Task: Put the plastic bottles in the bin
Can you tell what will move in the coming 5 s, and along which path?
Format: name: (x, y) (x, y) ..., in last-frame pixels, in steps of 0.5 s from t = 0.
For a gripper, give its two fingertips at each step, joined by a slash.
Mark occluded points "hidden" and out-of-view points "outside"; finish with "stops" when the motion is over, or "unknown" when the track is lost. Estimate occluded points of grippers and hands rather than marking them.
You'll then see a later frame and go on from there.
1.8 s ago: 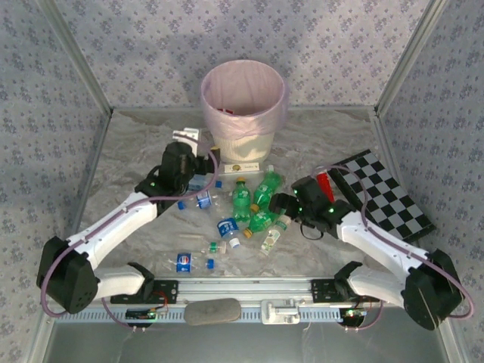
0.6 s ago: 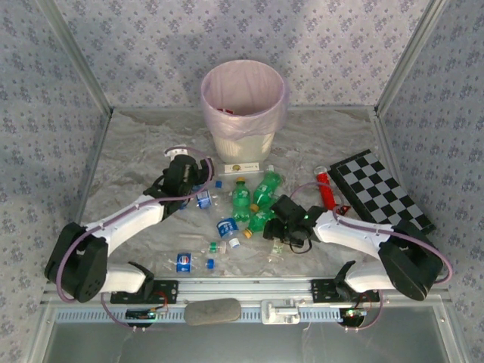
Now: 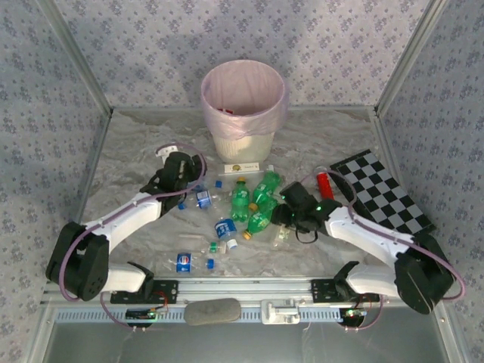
clear bottle with pale green label: (284, 228) (294, 158) (281, 98) (256, 70) (238, 90) (236, 112) hidden hidden hidden hidden hidden
robot's left gripper: (173, 169)/(197, 159) (159, 176)/(181, 162) (158, 177)/(181, 163) (155, 176)/(178, 164) (152, 179)/(176, 167) (152, 181)/(176, 169) (154, 182)/(177, 169) (165, 182)/(185, 167) (178, 186)/(195, 166) (181, 186)/(195, 165) (184, 190)/(196, 172)
robot's right gripper: (276, 218)/(291, 223) (292, 155)/(308, 157) (270, 92)/(287, 91) (245, 68)/(261, 66) (229, 88)/(243, 84) (221, 83)/(246, 76) (217, 92)/(244, 81) (241, 126)/(269, 116) (262, 149)/(289, 145) (266, 153)/(293, 149) (271, 152)/(298, 149)

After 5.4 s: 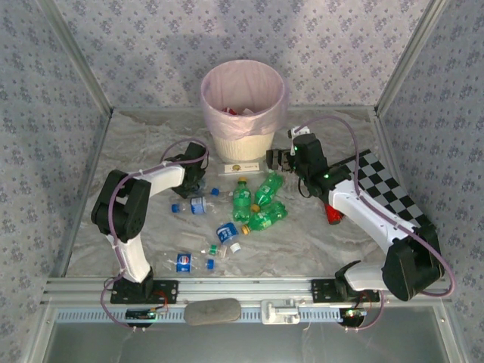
water bottle with blue cap: (197, 185) (185, 174) (173, 162) (168, 126) (191, 79) (231, 57) (242, 87) (244, 110) hidden hidden hidden
robot's left gripper: (184, 189)/(194, 175) (183, 188)/(191, 176) (162, 165)/(169, 152) (153, 120)/(164, 109) (169, 56)/(182, 49) (232, 40)/(244, 39) (244, 65)/(256, 69) (238, 75)/(261, 82) (235, 72)/(260, 79) (211, 80)/(238, 88) (184, 143)/(211, 144)
robot's right gripper: (272, 152)/(300, 150) (273, 152)/(300, 150) (272, 152)/(299, 151) (271, 156)/(298, 155) (274, 160)/(300, 159) (283, 161)/(310, 163) (289, 161)/(315, 163) (290, 161)/(317, 165) (288, 163)/(314, 167) (282, 173)/(305, 181) (277, 191)/(297, 207)

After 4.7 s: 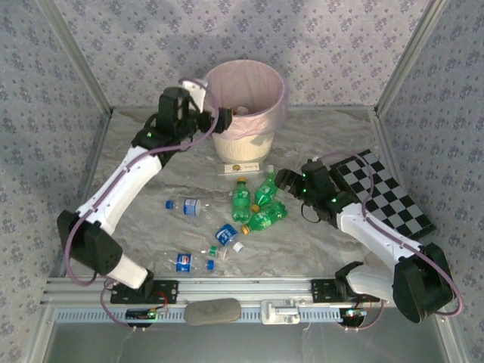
green soda bottle: (265, 218) (265, 218) (265, 218) (265, 220) (265, 222) (268, 211) (278, 173) (293, 118) (274, 95) (255, 73) (237, 93)
robot's left gripper: (200, 105)/(227, 110) (180, 159)/(206, 157) (177, 168)/(202, 162) (174, 173)/(200, 167) (173, 176)/(198, 168) (171, 177)/(195, 168) (161, 181)/(184, 168) (159, 183)/(181, 168) (159, 183)/(180, 169) (157, 183)/(178, 170) (153, 186)/(175, 172)
robot's right gripper: (280, 177)/(301, 188) (277, 197)/(296, 214) (267, 206)/(285, 224) (266, 208)/(280, 223) (267, 209)/(278, 220) (269, 203)/(280, 212) (281, 158)/(295, 163) (288, 103)/(305, 102) (272, 64)/(290, 62) (248, 59)/(264, 56) (226, 85)/(241, 82)

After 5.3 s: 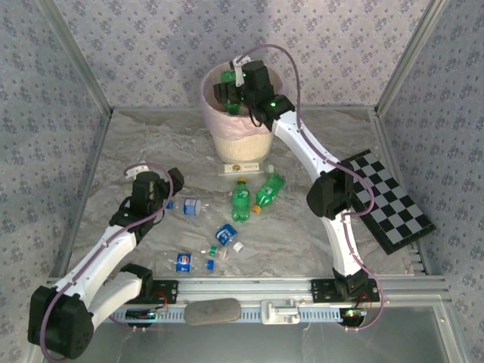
green soda bottle: (231, 95) (225, 105) stops
clear Pepsi bottle: (191, 206) (191, 206) (191, 206) (191, 206) (191, 206) (192, 206) (191, 199) (179, 177) (171, 143) (185, 82) (222, 58)
robot's left gripper: (152, 186)/(174, 172) (152, 187)/(174, 174) (156, 195)/(177, 180) (165, 211)/(184, 192) (174, 211)/(192, 191) (183, 209)/(200, 190) (186, 206)/(198, 193) (179, 191)/(189, 180) (159, 143)/(171, 136) (180, 75)/(194, 74) (222, 50)/(236, 54)
robot's right gripper: (219, 86)/(243, 80) (220, 83)/(248, 75) (242, 117)/(270, 112) (259, 143)/(285, 142) (262, 155)/(288, 154) (264, 153)/(289, 153) (265, 153)/(290, 153) (264, 153)/(289, 153) (264, 155)/(289, 154) (266, 157)/(291, 156) (270, 159)/(295, 160)

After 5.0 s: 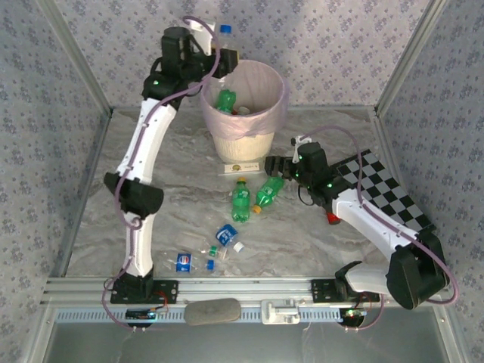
clear Pepsi bottle: (222, 58) (240, 82) (242, 87) (244, 93) (247, 98) stops
green soda bottle: (268, 191) (268, 191) (268, 191) (268, 191) (268, 191) (268, 191) (268, 191) (271, 191) (275, 188) (288, 151) (279, 111)
robot's left gripper: (221, 50)/(235, 53) (238, 73)/(252, 78) (233, 76)/(256, 84) (231, 81)/(255, 88) (205, 103)/(232, 108) (186, 157)/(211, 152) (183, 172)/(206, 163) (183, 172)/(206, 163) (180, 172)/(203, 162) (163, 177)/(184, 163) (161, 183)/(181, 168)
robot's right gripper: (270, 159)/(295, 160) (271, 160)/(296, 160) (272, 159)/(297, 160) (271, 161)/(296, 163) (268, 177)/(291, 184) (265, 183)/(286, 193) (260, 184)/(280, 194) (264, 185)/(278, 192) (269, 181)/(281, 188) (284, 147)/(298, 151) (278, 100)/(294, 100)

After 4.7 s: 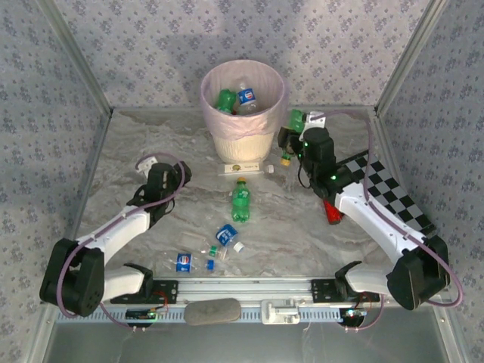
green soda bottle: (293, 136) (269, 93) (246, 78) (232, 91) (231, 97) stops
robot's left gripper: (160, 182)/(181, 167) (163, 184)/(183, 170) (162, 182)/(183, 168) (160, 184)/(181, 170) (160, 184)/(181, 170) (164, 189)/(185, 175) (173, 215)/(196, 202) (178, 240)/(203, 226) (189, 232)/(213, 217) (189, 226)/(214, 214) (169, 208)/(190, 190)
robot's right gripper: (286, 128)/(301, 130) (265, 80)/(281, 78) (237, 72)/(252, 68) (220, 89)/(238, 81) (215, 89)/(240, 78) (234, 103)/(262, 95) (250, 141)/(277, 135) (260, 152)/(287, 148) (266, 152)/(293, 149) (255, 171)/(280, 169) (239, 194)/(263, 195)

